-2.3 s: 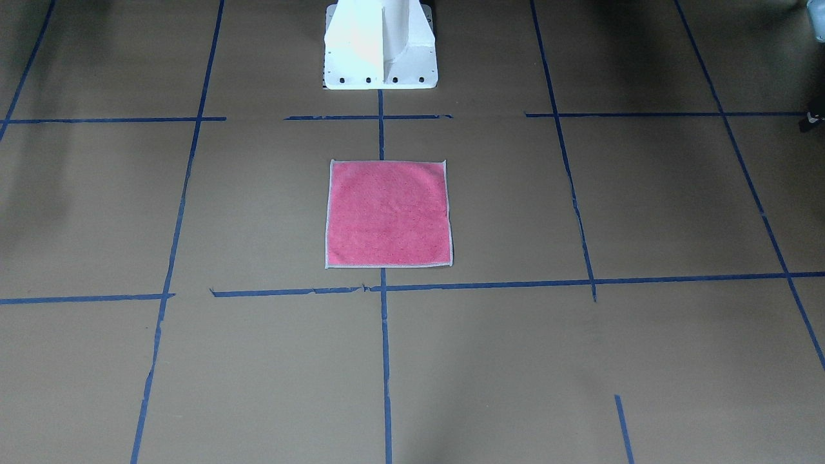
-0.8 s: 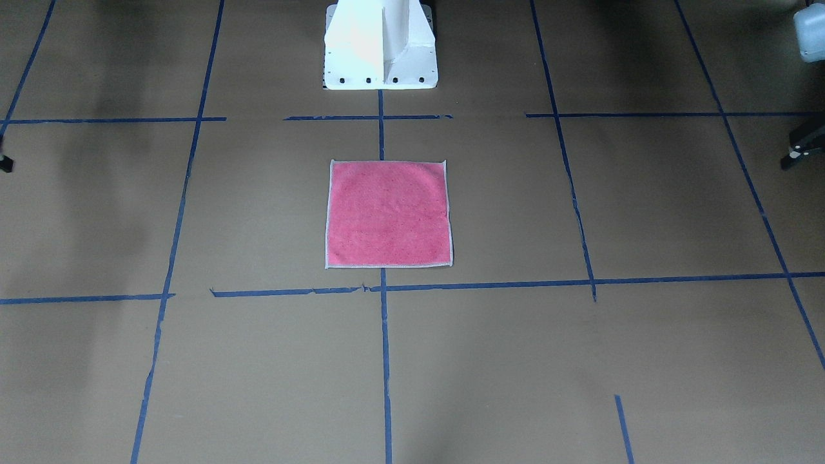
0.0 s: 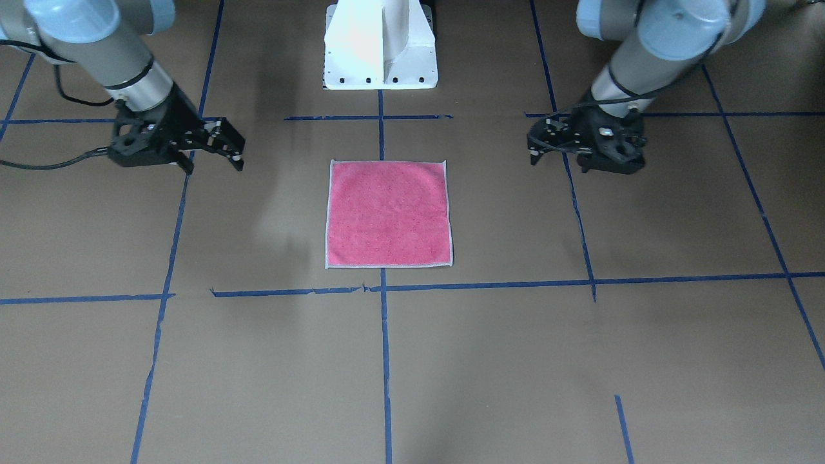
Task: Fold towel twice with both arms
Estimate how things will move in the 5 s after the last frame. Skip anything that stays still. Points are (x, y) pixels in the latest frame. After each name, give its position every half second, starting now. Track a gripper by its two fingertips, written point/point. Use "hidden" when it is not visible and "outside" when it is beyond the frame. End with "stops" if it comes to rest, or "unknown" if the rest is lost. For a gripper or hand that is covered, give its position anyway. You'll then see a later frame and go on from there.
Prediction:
robot's left gripper: (583, 172)/(535, 164) (506, 150)/(462, 148) (471, 152)/(432, 152) (454, 166)/(428, 169) (451, 170)/(429, 174) (448, 170)/(429, 173) (440, 169)/(430, 171) stops
robot's right gripper: (237, 168)/(190, 171) (307, 151)/(263, 151) (343, 142)/(300, 140) (345, 142)/(302, 140) (344, 143)/(301, 140) (343, 143)/(300, 141) (343, 143)/(299, 141) (343, 143)/(300, 140) (346, 154)/(310, 146) (351, 163)/(324, 152) (343, 171)/(323, 163)

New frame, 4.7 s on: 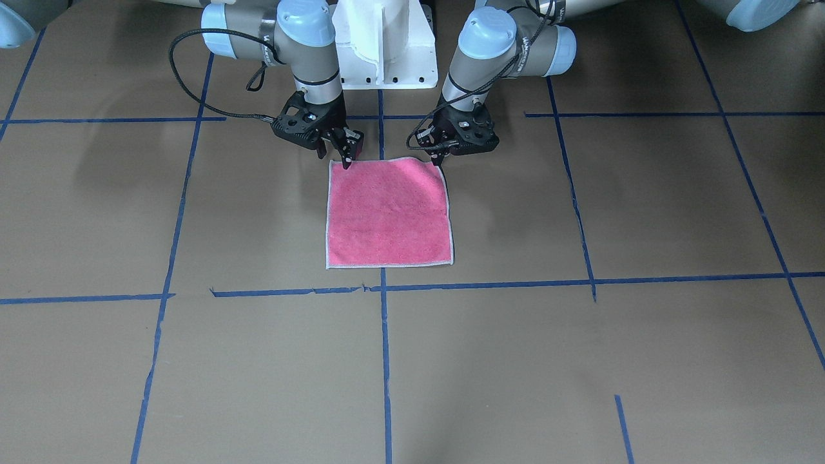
pink and grey towel: (388, 213) (388, 213) (388, 213) (388, 213) (388, 213) (387, 202) (385, 186) (386, 194) (386, 202) (387, 208) (387, 211)
robot's left gripper: (435, 166)/(434, 166) (435, 166)/(435, 166) (435, 166)/(435, 166) (435, 166)/(435, 166) (434, 166)/(434, 166) (429, 158)/(429, 158) (431, 131)/(431, 131) (436, 142)/(436, 142) (433, 173)/(433, 173) (430, 197)/(430, 197) (433, 209)/(433, 209)
robot's right gripper: (348, 166)/(324, 157) (342, 172)/(323, 163) (342, 172)/(325, 164) (340, 171)/(327, 165) (335, 167)/(335, 167) (338, 154)/(337, 154) (332, 131)/(332, 131) (327, 140)/(327, 140) (326, 169)/(326, 169) (330, 203)/(330, 203) (328, 221)/(328, 221)

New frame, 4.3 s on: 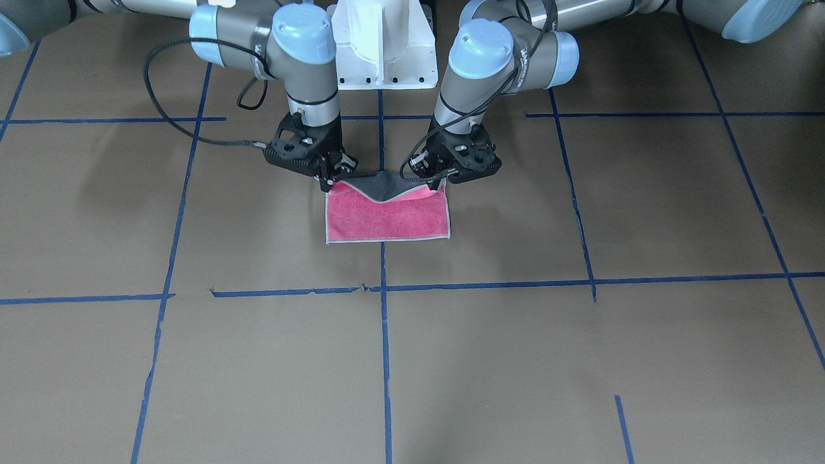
robot's left gripper: (430, 190)/(430, 190) (431, 205)/(431, 206) (437, 216)/(437, 216) (442, 220)/(429, 223) (463, 211)/(422, 219) (464, 194)/(423, 198) (449, 188)/(417, 192) (448, 192)/(422, 196) (449, 195)/(426, 199) (440, 198)/(435, 199) (447, 204)/(446, 205)
robot's right gripper: (327, 190)/(327, 190) (329, 218)/(329, 218) (324, 226)/(324, 226) (327, 233)/(319, 230) (328, 239)/(294, 230) (273, 227)/(221, 226) (232, 210)/(178, 215) stops

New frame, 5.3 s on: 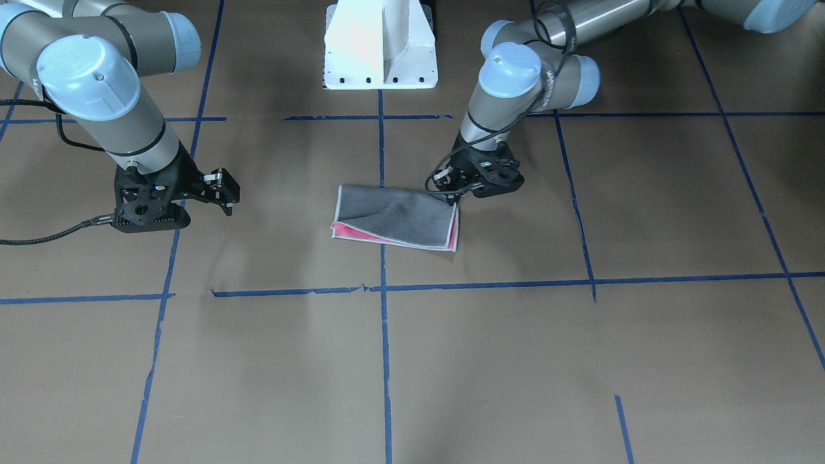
pink and grey towel: (396, 218) (393, 215) (388, 217) (375, 227) (363, 237) stops
robot's left gripper: (461, 205)/(460, 206) (436, 199)/(435, 199) (376, 189)/(375, 189) (328, 201)/(327, 201) (328, 222)/(327, 222) (343, 249)/(340, 250) (350, 241)/(315, 255) (403, 225)/(352, 234) (552, 229)/(499, 221) (738, 229)/(682, 212) outside/(785, 185)
robot's right gripper: (227, 211)/(173, 215) (226, 210)/(172, 215) (224, 211)/(170, 215) (217, 210)/(163, 215) (206, 211)/(151, 219) (204, 211)/(149, 220) (202, 208)/(147, 217) (181, 207)/(124, 217) (92, 210)/(31, 225) outside outside

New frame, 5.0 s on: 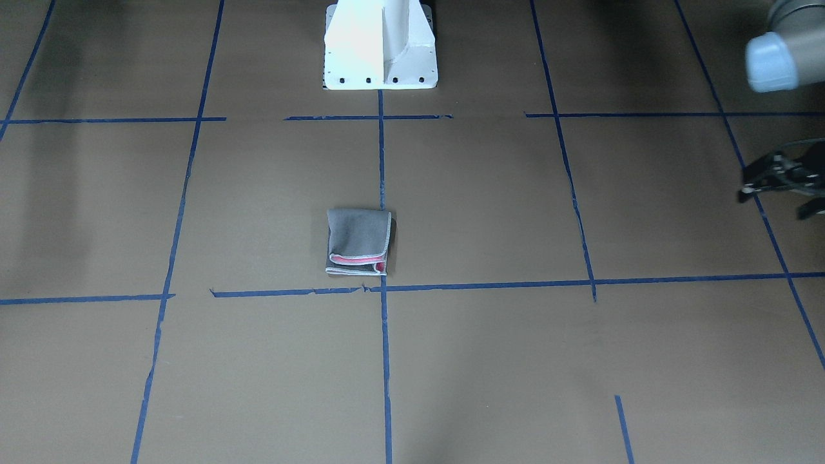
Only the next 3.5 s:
robot's left gripper: outside/(785, 185) outside/(814, 152) outside/(824, 141) outside outside/(824, 131) stops

